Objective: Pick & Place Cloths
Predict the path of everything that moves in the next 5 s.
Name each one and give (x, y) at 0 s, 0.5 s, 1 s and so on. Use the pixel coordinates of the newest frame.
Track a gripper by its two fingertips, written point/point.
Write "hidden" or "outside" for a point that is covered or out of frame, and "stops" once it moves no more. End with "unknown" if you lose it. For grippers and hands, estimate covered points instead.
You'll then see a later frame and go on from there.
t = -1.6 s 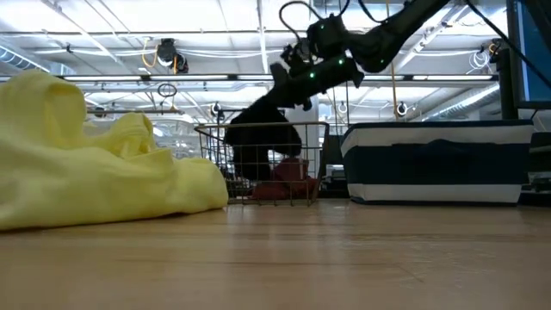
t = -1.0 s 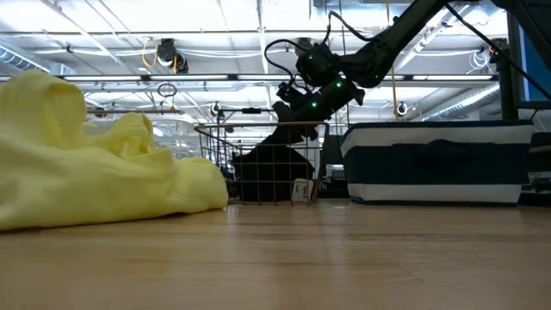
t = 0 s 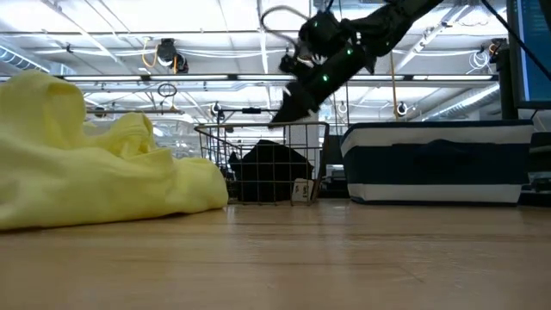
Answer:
grey cloth: hidden hidden hidden hidden hidden hidden (37, 18) (105, 8) (204, 6) (232, 15) (253, 23)
robot's right gripper: (270, 131)/(277, 130) (279, 78)/(284, 81) (304, 35)/(304, 45) (323, 54)/(318, 65) (343, 76)/(330, 88) (366, 27)/(332, 49) outside outside outside outside (264, 5)/(265, 9)

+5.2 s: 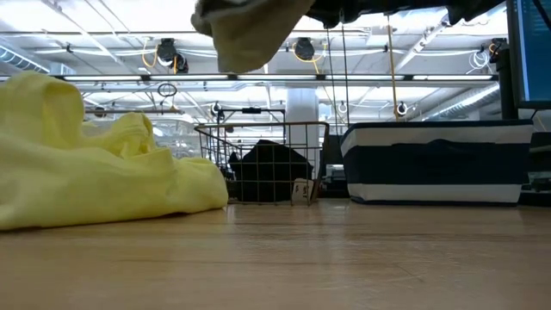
grey cloth: (251, 25) (242, 47) (236, 56) (236, 60) (256, 51) (259, 58) (262, 64) (273, 62) (267, 88) (262, 128) (261, 164)
robot's left gripper: outside (251, 7)/(251, 5) (227, 46)/(227, 46) (238, 42)/(238, 42) (267, 0)/outside outside (160, 13)/outside (105, 59)/(93, 43) (57, 67)/(51, 62) (39, 57)/(32, 52) (38, 56)/(31, 51)
robot's right gripper: (265, 7)/(265, 7) (263, 21)/(263, 21) (268, 5)/(268, 6) (275, 17)/(273, 19) (273, 39)/(277, 42) (276, 47)/(276, 47) (277, 29)/(277, 29) (283, 22)/(283, 22) (282, 53)/(282, 53) (270, 107)/(270, 107) (267, 151)/(267, 151)

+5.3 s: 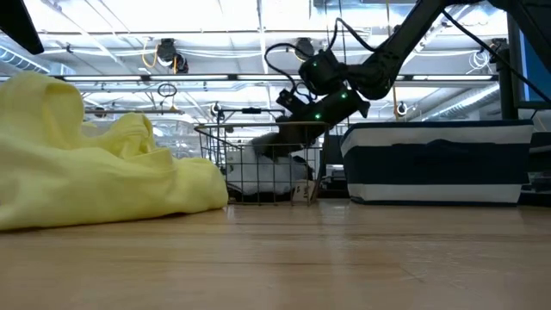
yellow cloth: (86, 165) (86, 165) (86, 165) (86, 165) (86, 165) (86, 165) (86, 165) (85, 168) (85, 169) (91, 164) (105, 159)
robot's left gripper: (38, 56)/(32, 51) (37, 57)/(32, 50) (37, 56)/(32, 48) (30, 74)/(32, 74) outside outside outside outside outside outside outside
robot's right gripper: (267, 157)/(267, 157) (267, 156)/(270, 156) (282, 147)/(287, 145) (286, 84)/(289, 85) (288, 60)/(289, 62) (289, 64)/(290, 67) stops

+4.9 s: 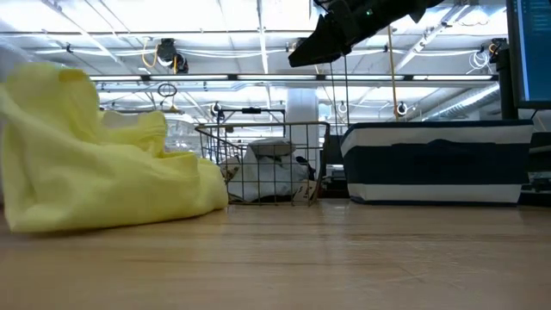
white cloth: (9, 119) (39, 103) (77, 36) (189, 28) (218, 66) (249, 74) (257, 67) (261, 68) (259, 77) (288, 77) (333, 68)
yellow cloth: (95, 161) (145, 152) (158, 160) (156, 187) (155, 192) stops
robot's left gripper: outside (32, 1)/(32, 1) outside outside outside outside outside outside outside outside outside
robot's right gripper: (289, 64)/(290, 68) (288, 59)/(289, 64) (286, 47)/(285, 54) outside outside outside outside outside outside outside outside

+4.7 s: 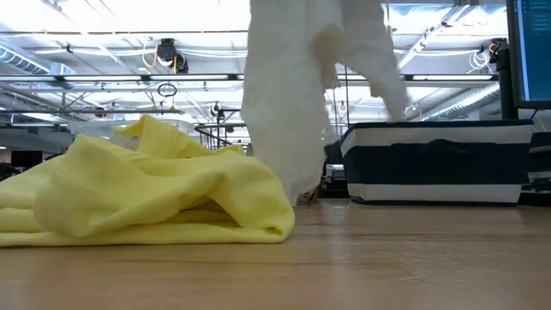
white cloth: (308, 73) (349, 64) (390, 55) (402, 75) (406, 99) (409, 119) (410, 128) (412, 138) (414, 147) (415, 152) (415, 152)
robot's left gripper: outside outside outside (221, 27)/(219, 23) (200, 81)/(199, 79) (183, 68)/(180, 64) (173, 60)/(169, 55) (174, 59)/(170, 55) (174, 59)/(170, 54) (176, 56)/(172, 51) (177, 55)/(173, 50)
robot's right gripper: outside outside outside outside (383, 64)/(383, 64) (400, 95)/(400, 95) (400, 107)/(400, 107) (401, 135)/(401, 135) (421, 157)/(421, 157) (418, 161)/(421, 160) (430, 159)/(436, 158)

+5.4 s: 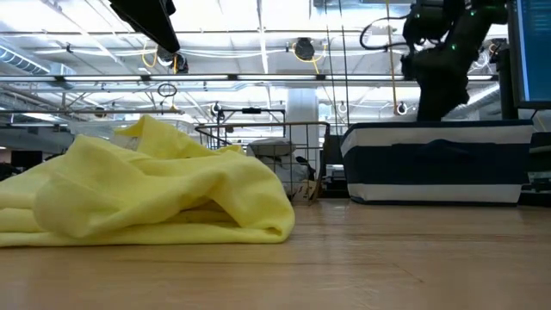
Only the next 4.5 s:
yellow cloth: (155, 192) (155, 192) (155, 192) (155, 192) (151, 199) (156, 200) (181, 149) (210, 81) (233, 13) (244, 1)
robot's left gripper: (178, 52)/(173, 46) (150, 45)/(143, 35) (129, 27)/(121, 15) (162, 88)/(153, 77) (176, 165)/(163, 162) (168, 237)/(152, 258) (224, 225)/(222, 228) (229, 41)/(226, 32) outside outside
robot's right gripper: (420, 124)/(427, 129) (388, 64)/(389, 80) (378, 14)/(373, 33) (379, 11)/(373, 30) (379, 11)/(373, 30) (379, 11)/(373, 30) (379, 11)/(373, 30) (377, 8)/(371, 26) outside outside

